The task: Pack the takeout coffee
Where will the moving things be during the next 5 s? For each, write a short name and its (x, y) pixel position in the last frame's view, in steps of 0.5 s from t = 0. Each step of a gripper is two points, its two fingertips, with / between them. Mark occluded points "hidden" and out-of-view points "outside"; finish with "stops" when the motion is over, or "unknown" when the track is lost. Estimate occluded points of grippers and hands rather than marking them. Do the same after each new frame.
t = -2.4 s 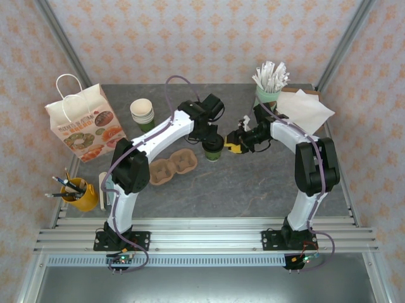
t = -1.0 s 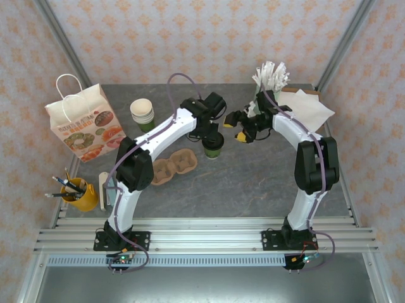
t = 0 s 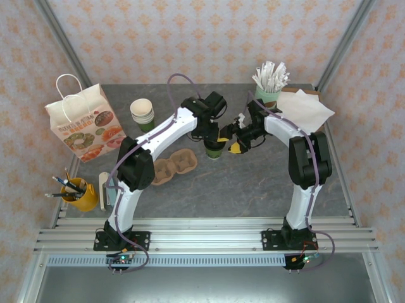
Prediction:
green coffee cup with black lid: (215, 145) (215, 145) (215, 144) (216, 144) (215, 144) (215, 144) (215, 144) (215, 144) (220, 140) (227, 135) (228, 133)
robot's left gripper: (206, 137)/(209, 137) (205, 136)/(208, 136) (187, 121)/(201, 120) (162, 123)/(186, 117) (161, 126)/(185, 121) stops
robot's right gripper: (218, 142)/(228, 150) (219, 142)/(229, 151) (219, 137)/(234, 147) (213, 133)/(232, 136) (209, 141)/(229, 140) (207, 140)/(227, 140) (206, 141)/(225, 141) (206, 141)/(226, 142) (209, 141)/(224, 142) (226, 131)/(239, 135) (229, 130)/(238, 133)

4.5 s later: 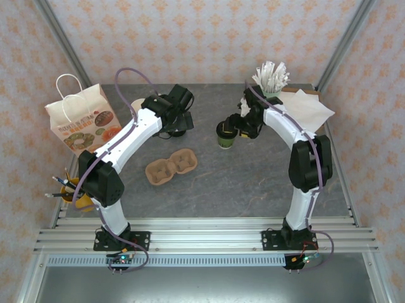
green coffee cup with black lid: (227, 135) (228, 133) (241, 127) (257, 120) (260, 118) (264, 116) stops
brown pulp cup carrier: (171, 167) (171, 167) (171, 167) (171, 167) (171, 167) (171, 167) (171, 167) (171, 167) (172, 167) (188, 164) (195, 159)
robot's left gripper: (160, 130)/(184, 124) (163, 128)/(187, 123) (170, 126)/(193, 121) (172, 125)/(195, 120) (171, 125)/(194, 120) (155, 137)/(178, 132) (89, 141)/(111, 123) (19, 128)/(40, 103) (19, 131)/(38, 108) (35, 129)/(55, 109) (46, 108)/(75, 101)
robot's right gripper: (226, 131)/(239, 135) (229, 130)/(238, 133) (240, 125)/(249, 129) (259, 116)/(268, 121) (268, 111)/(279, 117) (268, 103)/(281, 111) (217, 104)/(237, 107) (177, 152)/(196, 144) (163, 170)/(180, 162) (181, 166)/(188, 163) (194, 157)/(201, 155)

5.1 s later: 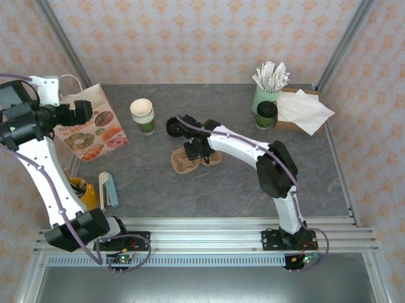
brown pulp cup carrier: (196, 158) (192, 151) (202, 151) (213, 151) (250, 142) (264, 135) (252, 100) (222, 72) (205, 83) (207, 96) (250, 107)
donut-print paper bag: (87, 123) (87, 123) (112, 135) (137, 148) (179, 147) (199, 138) (202, 136) stops
robot's left gripper: (57, 106)/(86, 106) (65, 111)/(87, 112) (91, 106)/(91, 107) (131, 113)/(131, 113) (191, 125)/(191, 125) (209, 111)/(220, 131) (153, 82)/(177, 92) (181, 94)/(195, 100) (191, 93)/(191, 93) (191, 94)/(191, 94) (183, 92)/(183, 92)
robot's right gripper: (193, 155)/(201, 153) (190, 149)/(197, 146) (190, 149)/(197, 147) (204, 151)/(211, 150) (252, 138)/(259, 140) (266, 130)/(273, 133) (266, 101)/(272, 105) (218, 61)/(224, 64) (204, 77)/(209, 79) (211, 96)/(215, 98) (261, 96)/(267, 99)

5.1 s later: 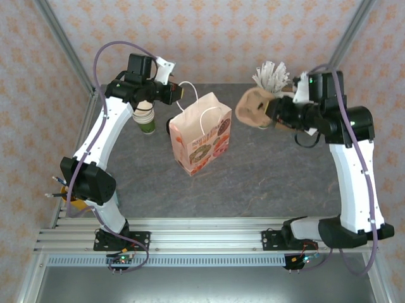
brown pulp cup carrier: (260, 109) (247, 161) (244, 163) (242, 163) (246, 163) (263, 94) (216, 68) (214, 95) (206, 119) (204, 118) (203, 117)
donut-print paper bag: (200, 134) (197, 131) (198, 130) (199, 130) (199, 126) (207, 129) (209, 130) (208, 129) (207, 129) (205, 129) (203, 127)
robot's left gripper: (182, 92)/(182, 92) (183, 91)/(184, 91) (185, 88)/(185, 88) (184, 88)/(184, 88) (185, 84)/(186, 84) (200, 90)/(201, 90) (197, 92)/(197, 92) (187, 86)/(187, 86) (189, 83)/(189, 83) (191, 80)/(191, 80) (181, 83)/(181, 83)
robot's right gripper: (266, 110)/(272, 112) (249, 160)/(256, 160) (239, 164)/(253, 165) (233, 162)/(249, 166) (243, 160)/(248, 161) (268, 92)/(270, 93) (214, 66)/(215, 66) (206, 95)/(207, 96) (204, 120)/(206, 119) (206, 120)/(207, 120) (209, 118)/(210, 118)

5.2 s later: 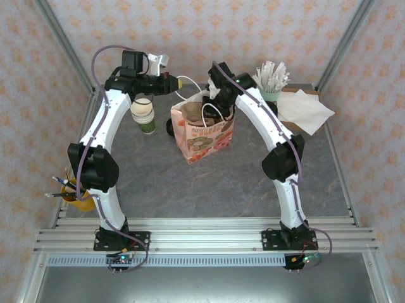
brown pulp cup carrier: (203, 116) (206, 114) (204, 122) (204, 134) hidden hidden hidden hidden hidden hidden (209, 145)
donut-print paper bag: (202, 127) (204, 129) (204, 129) (202, 129) (206, 134) (211, 138) (213, 140) (213, 140) (214, 139) (211, 137) (208, 136)
robot's left gripper: (180, 85)/(181, 85) (181, 85)/(181, 85) (182, 83)/(182, 83) (180, 77)/(180, 77) (190, 83)/(190, 83) (195, 93)/(195, 93) (199, 94)/(200, 94) (201, 91)/(201, 91) (201, 100)/(202, 100) (197, 96)/(198, 96) (196, 95)/(196, 95)
robot's right gripper: (203, 118)/(205, 118) (204, 114)/(206, 114) (205, 121)/(206, 121) (205, 132)/(206, 131) (207, 142)/(208, 141) (213, 156)/(214, 155) (211, 159)/(213, 158) (211, 160)/(216, 159) (209, 157)/(223, 153) (208, 146)/(230, 141) (203, 119)/(227, 115)

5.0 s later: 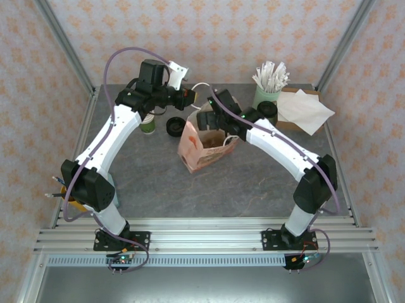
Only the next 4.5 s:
brown pulp cup carrier: (209, 145) hidden hidden hidden hidden (200, 110) (202, 118) (204, 126) (204, 132) (203, 143)
donut-print paper bag: (208, 136) (214, 138) (224, 142) (211, 129) (214, 108) (205, 113) (205, 123) (205, 129) (205, 132) (208, 142)
black cup lids: (177, 127) (177, 127) (177, 127) (177, 127) (177, 127) (167, 129) (164, 129) stops
robot's left gripper: (196, 95)/(196, 95) (194, 96)/(195, 97) (197, 101)/(197, 101) (197, 89)/(197, 89) (196, 89)/(197, 89) (192, 88)/(192, 88) (193, 100)/(193, 100) (195, 104)/(195, 104) (196, 99)/(196, 99) (190, 103)/(198, 112)
robot's right gripper: (203, 120)/(227, 116) (217, 110)/(242, 104) (221, 105)/(245, 100) (205, 89)/(228, 79) (202, 68)/(227, 61) (205, 73)/(230, 69) (220, 98)/(246, 95) (225, 118)/(240, 116) (233, 125)/(233, 125) (232, 125)/(232, 125)

